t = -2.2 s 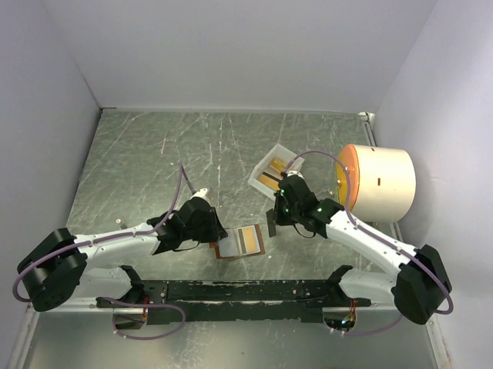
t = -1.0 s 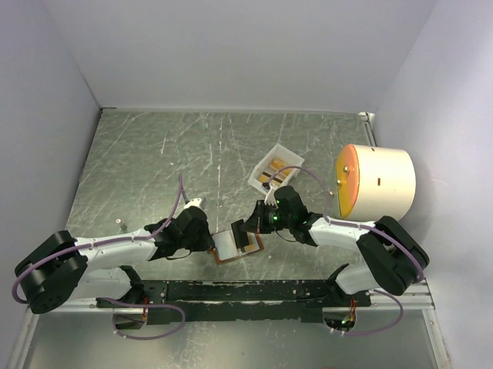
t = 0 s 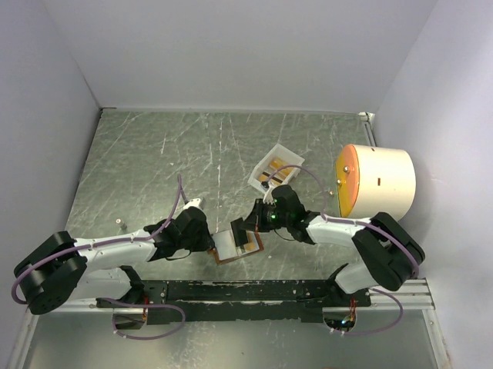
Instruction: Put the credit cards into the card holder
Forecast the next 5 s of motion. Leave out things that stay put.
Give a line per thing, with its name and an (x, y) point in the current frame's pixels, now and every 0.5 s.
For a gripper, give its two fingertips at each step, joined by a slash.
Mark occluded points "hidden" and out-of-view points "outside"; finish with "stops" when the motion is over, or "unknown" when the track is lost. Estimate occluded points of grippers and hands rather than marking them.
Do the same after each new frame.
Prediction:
black credit card: (240, 232) (238, 233) (238, 234) (238, 231) (238, 234) (239, 239) (238, 241) (237, 242) (236, 243) (235, 243) (228, 245)
robot's right gripper: (240, 226)/(241, 226) (238, 227)/(239, 227) (240, 229)/(240, 229) (239, 226)/(240, 226) (239, 226)/(239, 226) (240, 234)/(241, 234) (239, 235)/(240, 235) (238, 236)/(238, 237) (237, 235)/(240, 236) (240, 233)/(247, 233) (230, 242)/(236, 241)

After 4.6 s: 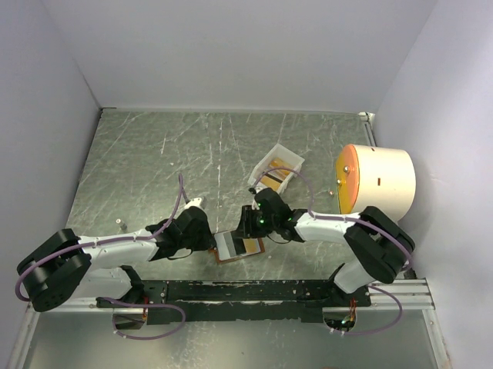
black credit card: (234, 244) (227, 245) (226, 245) (226, 245) (226, 245) (226, 245) (224, 247) (224, 247) (224, 247) (223, 247) hidden
robot's right gripper: (235, 235)/(242, 235) (230, 242)/(236, 241) (228, 243)/(234, 243) (230, 240)/(239, 239) (241, 232)/(256, 230) (241, 235)/(255, 234) (241, 235)/(256, 234) (237, 236)/(251, 235) (234, 236)/(248, 236) (227, 238)/(238, 241) (223, 238)/(232, 240)

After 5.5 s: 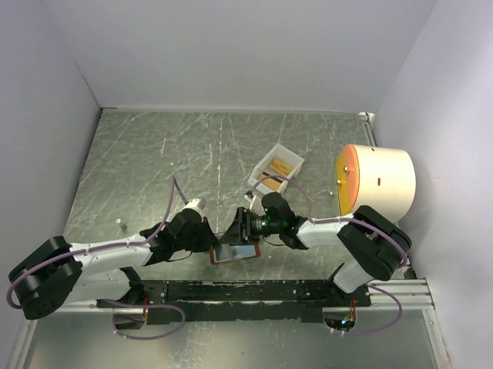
robot's left gripper: (219, 243)/(220, 243) (218, 245)/(219, 244) (227, 244)/(228, 244) (208, 237)/(210, 237) (198, 226)/(218, 225) (192, 213)/(215, 215) (181, 208)/(206, 211) (182, 208)/(207, 212) (183, 209)/(207, 213) (185, 211)/(209, 215) (186, 213)/(209, 217)
robot's right gripper: (220, 241)/(228, 243) (216, 239)/(224, 241) (216, 238)/(224, 240) (220, 238)/(230, 238) (240, 182)/(255, 178) (266, 177)/(276, 170) (270, 176)/(277, 170) (272, 170)/(282, 163) (275, 170)/(279, 168) (271, 168)/(272, 168) (272, 170)/(274, 169)

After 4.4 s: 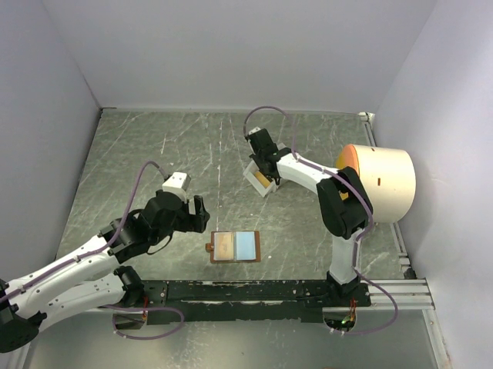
robot's left gripper: (185, 211)/(209, 215) (186, 213)/(209, 216) (186, 213)/(209, 217) (187, 213)/(210, 217) (187, 214)/(210, 217) (187, 214)/(209, 218) (186, 214)/(209, 217) (187, 215)/(209, 218) (188, 215)/(210, 219) (190, 217)/(212, 220) (195, 203)/(209, 200)
robot's right gripper: (271, 168)/(272, 167) (273, 170)/(274, 169) (272, 171)/(273, 171) (269, 173)/(272, 171) (267, 173)/(271, 171) (268, 171)/(269, 170) (274, 168)/(280, 165) (274, 168)/(282, 164) (279, 167)/(280, 166) (277, 162)/(279, 161) (271, 176)/(273, 175)

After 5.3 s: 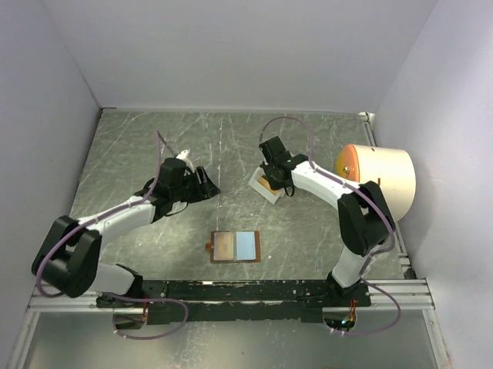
robot's left gripper: (208, 194)/(220, 191) (216, 182)/(227, 179) stops
robot's right gripper: (276, 186)/(278, 185) (272, 173)/(279, 169) (272, 179)/(279, 174) (277, 178)/(278, 177) (276, 180)/(280, 176) (277, 171)/(284, 167) (271, 176)/(286, 168) (269, 175)/(282, 168) (269, 175)/(284, 167) (274, 168)/(283, 163) (272, 171)/(280, 166)

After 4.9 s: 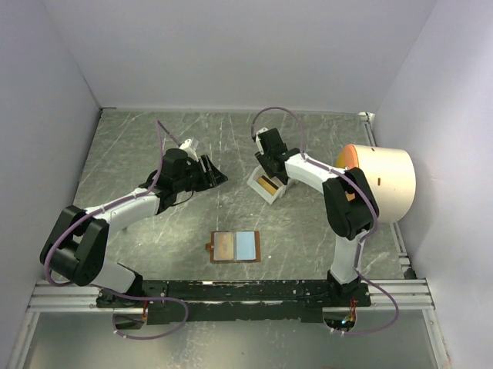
gold credit card with black stripe: hidden hidden hidden hidden hidden hidden (249, 217) (244, 229) (241, 231) (240, 233) (239, 236)
robot's left gripper: (216, 181)/(227, 178) (216, 181)/(227, 178) (216, 182)/(227, 179) (216, 182)/(227, 179) (212, 181)/(223, 178) (209, 192)/(217, 190) (214, 226)/(214, 226) (219, 239)/(219, 239) (215, 247)/(215, 247) stops
robot's right gripper: (273, 171)/(281, 166) (273, 172)/(278, 169) (276, 170)/(279, 167) (280, 168)/(280, 167) (273, 166)/(274, 166) (264, 176)/(265, 176) (249, 210)/(250, 210) (245, 225)/(245, 225) stops

